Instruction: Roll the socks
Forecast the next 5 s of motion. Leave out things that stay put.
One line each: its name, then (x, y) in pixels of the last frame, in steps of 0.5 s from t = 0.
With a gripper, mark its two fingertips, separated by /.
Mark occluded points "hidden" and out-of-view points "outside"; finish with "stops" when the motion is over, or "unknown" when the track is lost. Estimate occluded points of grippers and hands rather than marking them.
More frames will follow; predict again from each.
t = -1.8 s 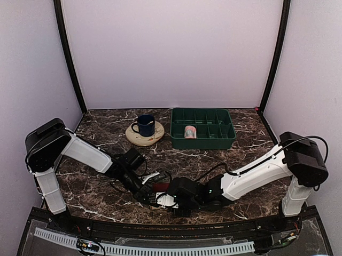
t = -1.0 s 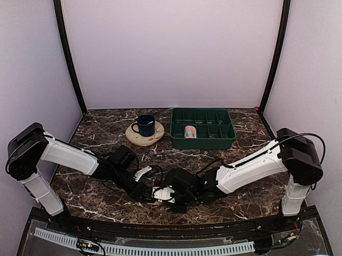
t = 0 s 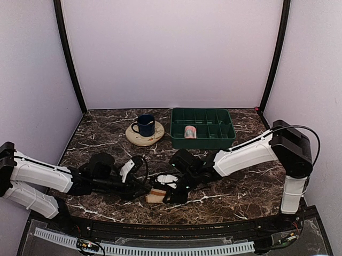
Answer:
robot's left gripper: (145, 186)/(148, 191) (152, 194)/(155, 202) (154, 194)/(157, 204) (154, 194)/(157, 203) (156, 199)/(156, 201) (157, 202)/(157, 204) (158, 201)/(158, 203) stops
robot's right gripper: (165, 202)/(165, 201) (165, 202)/(165, 201) (166, 202)/(166, 202) (166, 203)/(166, 202) (166, 202)/(166, 202) (166, 204)/(167, 201) (173, 203)/(174, 200) (176, 202)/(178, 199) (181, 199)/(184, 195) (180, 198)/(184, 191) (177, 206)/(181, 194)

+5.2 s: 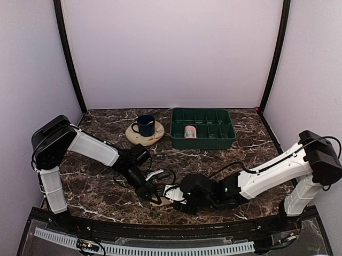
robot's left gripper: (159, 203)/(159, 203) (158, 204)/(159, 204) (158, 204)/(158, 204) (158, 204)/(158, 204) (151, 195)/(153, 197) (146, 187)/(149, 190) (147, 184)/(150, 189) (152, 190)/(155, 197) (156, 190)/(159, 199) (158, 193)/(160, 202) (157, 196)/(159, 203)
robot's right gripper: (171, 205)/(174, 192) (166, 207)/(168, 195) (167, 207)/(168, 198) (166, 204)/(167, 202) (166, 203)/(166, 201) (166, 202)/(166, 201) (166, 202)/(167, 201) (167, 201)/(167, 201) stops

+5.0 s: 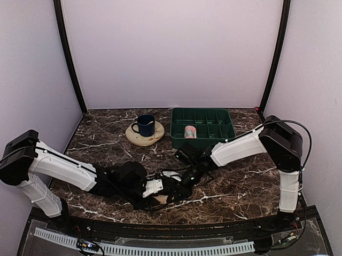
robot's right gripper: (169, 203)/(169, 202) (169, 204)/(170, 202) (174, 201)/(175, 198) (180, 198)/(182, 195) (189, 191)/(192, 188) (183, 194)/(186, 188) (172, 201)/(175, 190) (169, 204)/(171, 193) (169, 204)/(170, 197) (168, 202)/(168, 200) (168, 201)/(168, 199)

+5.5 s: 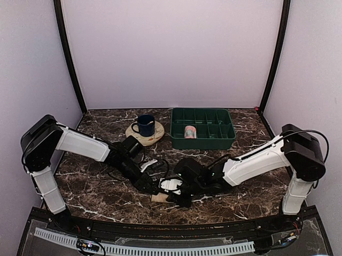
beige and maroon sock: (163, 195) (163, 194) (163, 194) (164, 194) (164, 195) (165, 196) (166, 197) (168, 199) stops
robot's left gripper: (155, 191)/(157, 193) (151, 184)/(154, 187) (148, 179)/(152, 184) (150, 183)/(154, 190) (157, 186)/(160, 195) (160, 194)/(161, 204) (161, 194)/(162, 205) (163, 196)/(163, 204) (163, 201)/(163, 204) stops
robot's right gripper: (168, 200)/(168, 198) (169, 199)/(169, 197) (168, 198)/(169, 197) (169, 198)/(169, 197) (169, 200)/(170, 199) (171, 201)/(171, 200) (172, 202)/(172, 202) (173, 203)/(173, 203) (172, 203)/(173, 203) (175, 203)/(176, 202) (182, 198)/(183, 199)

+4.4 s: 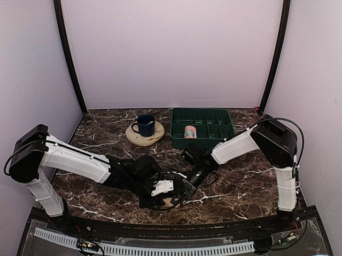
beige and maroon sock: (169, 200) (170, 200) (170, 201) (169, 201) (167, 205) (166, 206) (165, 206) (164, 206) (163, 207) (161, 205) (161, 203)
robot's left gripper: (163, 203)/(164, 205) (163, 203)/(164, 205) (163, 202)/(164, 204) (163, 203)/(163, 204) (161, 207)/(162, 207) (161, 207)/(161, 208) (160, 207)/(161, 208) (160, 207)/(160, 208) (159, 208)/(159, 208) (155, 204)/(156, 205) (146, 184)/(149, 186)
robot's right gripper: (174, 203)/(175, 203) (181, 200)/(182, 200) (184, 193)/(186, 192) (184, 189)/(188, 185) (182, 197)/(186, 188) (172, 209)/(176, 197) (167, 212)/(169, 200) (165, 214)/(166, 202) (164, 212)/(164, 204) (162, 209)/(162, 204) (161, 208)/(162, 204)

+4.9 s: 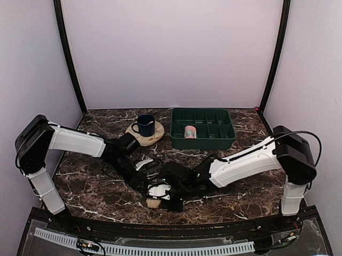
beige and maroon sock: (159, 203) (165, 204) (178, 165) (189, 121) (201, 118) (202, 124) (203, 132) (203, 134) stops
robot's left gripper: (148, 191)/(151, 193) (146, 170)/(150, 172) (156, 139)/(162, 142) (163, 133)/(171, 134) (165, 131)/(173, 133) (167, 131)/(174, 133) (169, 132)/(175, 134) (170, 133)/(177, 135) stops
robot's right gripper: (161, 207)/(162, 204) (167, 208)/(168, 205) (178, 169)/(180, 168) (190, 119)/(193, 119) (199, 120)/(202, 119) (202, 121)/(205, 121) (203, 129)/(205, 128) (203, 130)/(205, 130) (201, 133)/(203, 133) (201, 137)/(204, 137) (199, 135)/(206, 136)

